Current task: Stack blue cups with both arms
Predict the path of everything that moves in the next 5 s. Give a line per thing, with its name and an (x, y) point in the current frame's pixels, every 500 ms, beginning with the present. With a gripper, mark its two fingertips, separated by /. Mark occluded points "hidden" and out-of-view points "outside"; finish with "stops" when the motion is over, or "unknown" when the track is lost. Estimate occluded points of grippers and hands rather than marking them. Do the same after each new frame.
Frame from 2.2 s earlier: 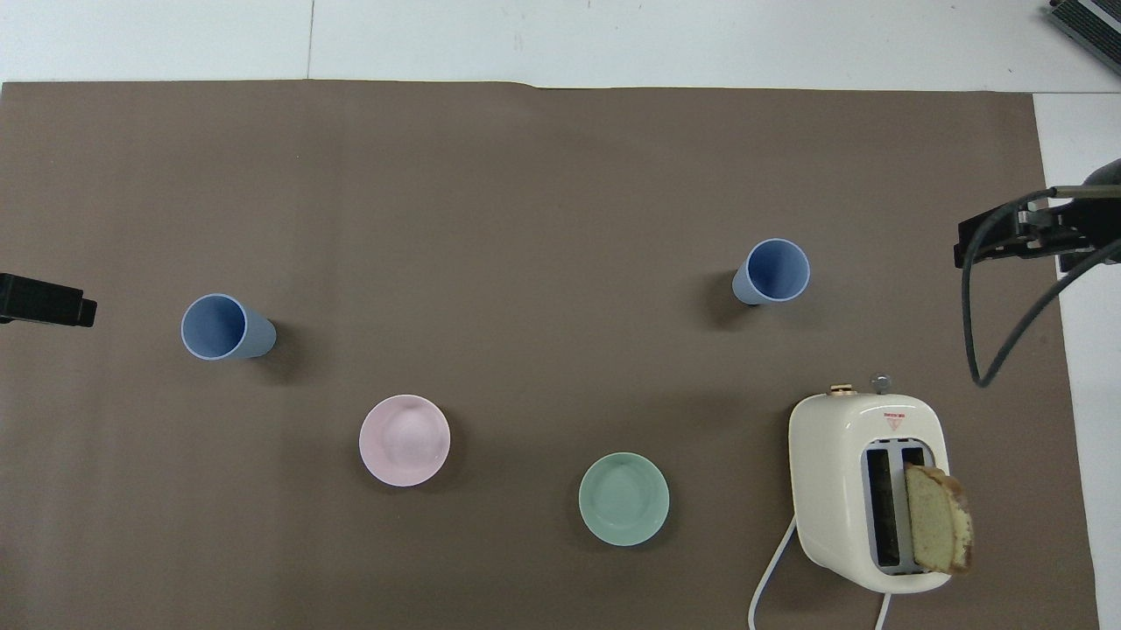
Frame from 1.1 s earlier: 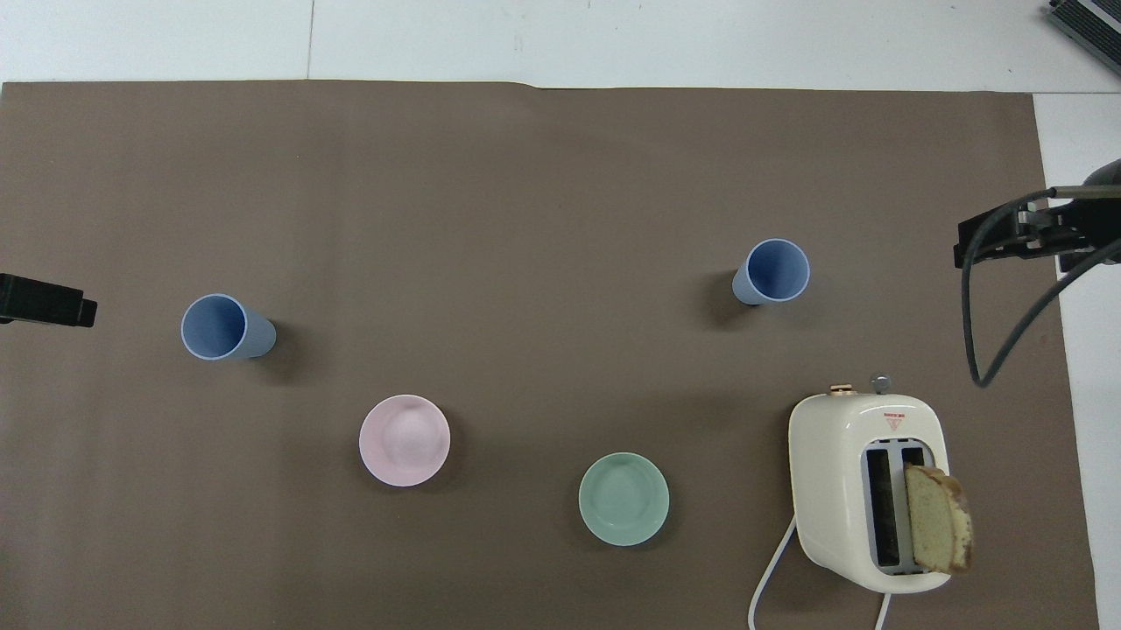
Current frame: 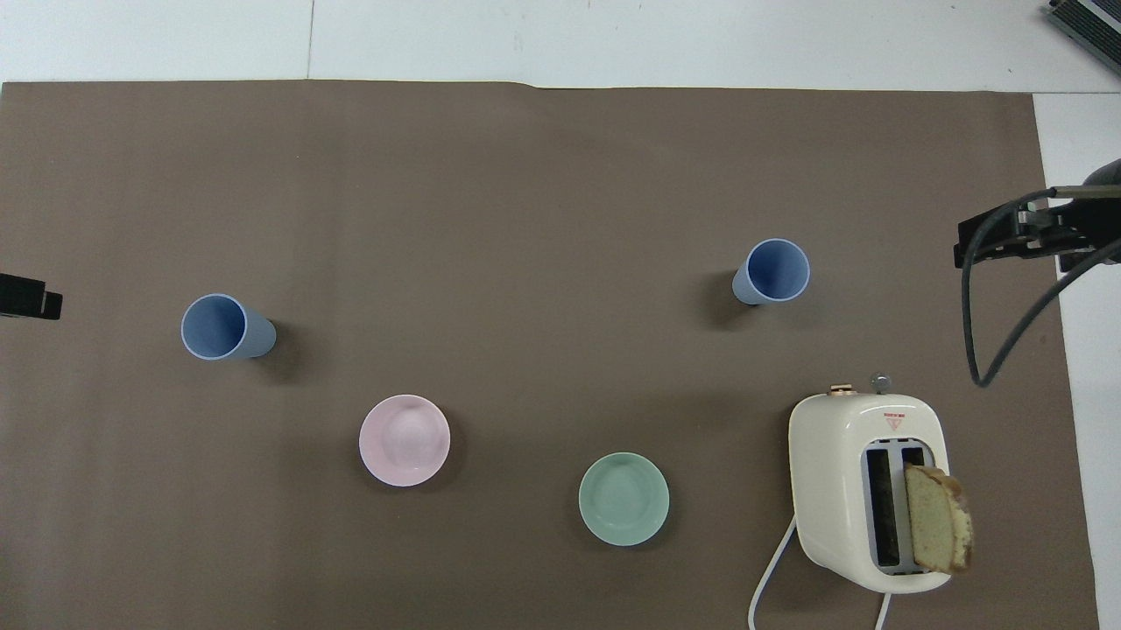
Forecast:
blue plastic cup: (226, 327) (226, 327) (226, 327) (226, 327) (226, 327) (226, 327) (206, 301) (252, 277) (382, 274) (489, 293) (508, 297)
robot's left gripper: (49, 303)/outside (53, 269)/outside (115, 283)/(33, 289) (175, 299)/(102, 313) (218, 315)/(152, 333) (214, 325)/(177, 336) (177, 312)/(175, 313) (211, 279)/(208, 280) (352, 277)/(349, 278) (473, 300)/(471, 301) (484, 303)/(481, 304)

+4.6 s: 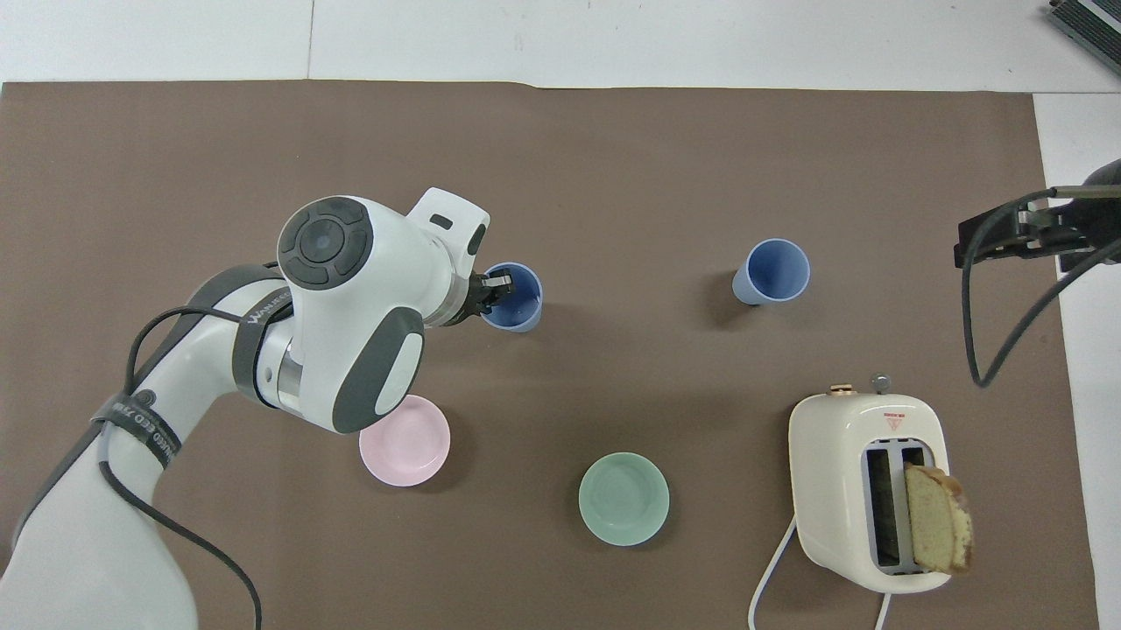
blue plastic cup: (771, 273) (771, 273) (771, 273) (771, 273) (771, 273) (771, 273) (771, 273) (771, 273) (771, 273) (765, 261) (747, 225)
robot's left gripper: (484, 303)/(481, 304) (482, 301)/(480, 302) (481, 296)/(479, 296) (487, 292)/(468, 298) (492, 277)/(435, 293) (331, 259)/(250, 268) (170, 280)/(73, 275) (98, 292)/outside (86, 297)/outside (68, 303)/outside (63, 304)/outside
robot's right gripper: (1061, 260)/(962, 257) (1061, 260)/(962, 257) (1057, 259)/(959, 256) (1041, 258)/(945, 255) (1002, 257)/(914, 255) (929, 260)/(855, 258) (890, 250)/(822, 248) (844, 254)/(782, 253) (824, 264)/(775, 264) (793, 264)/(789, 264) (780, 229)/(777, 229)

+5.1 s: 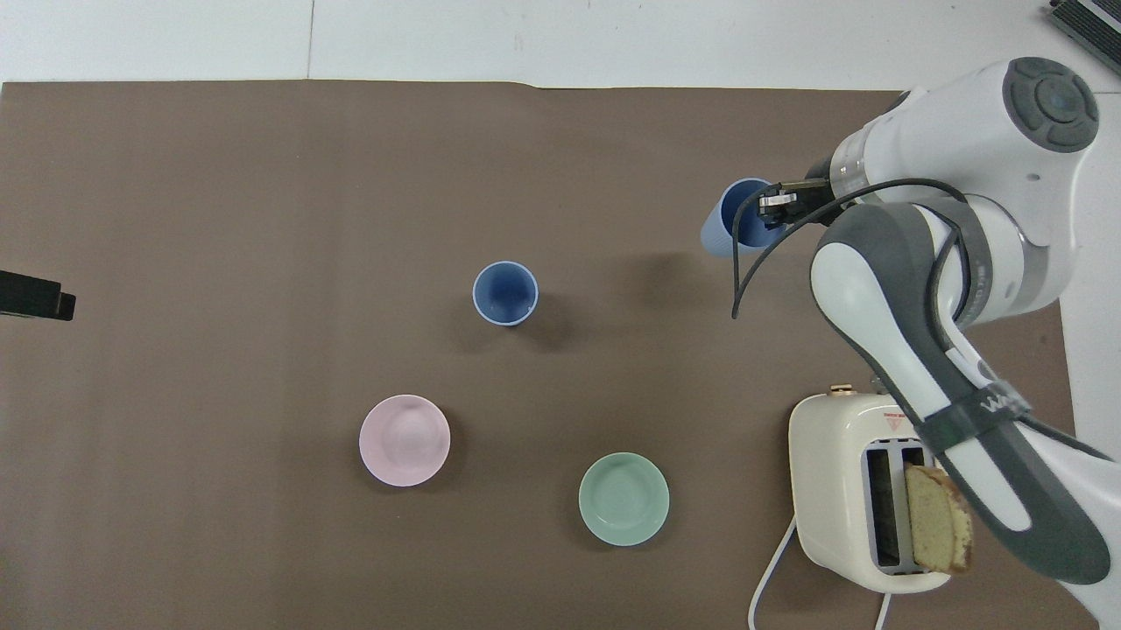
blue plastic cup: (743, 217) (633, 224) (547, 240) (510, 252) (510, 262) (510, 271) (512, 278) (509, 286) (512, 295) (500, 290) (503, 290)
robot's right gripper: (772, 220)/(768, 220) (659, 217)/(656, 217) (575, 249)/(572, 249) (543, 257)/(539, 257) (544, 266)/(540, 266) (542, 277)/(538, 276) (551, 282)/(548, 282) (558, 283)/(541, 281) (574, 283)/(529, 278) (658, 258)/(592, 250) (836, 230)/(763, 230)

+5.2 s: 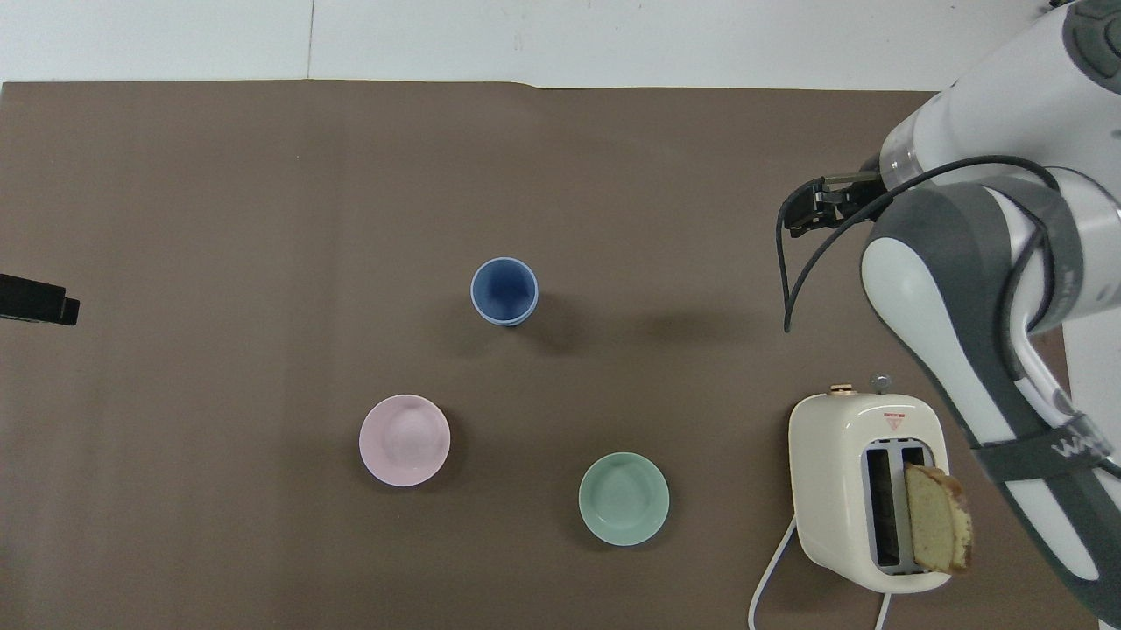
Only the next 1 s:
robot's right gripper: (871, 227)/(793, 229) (980, 236)/(891, 230) (1034, 250)/(938, 237)

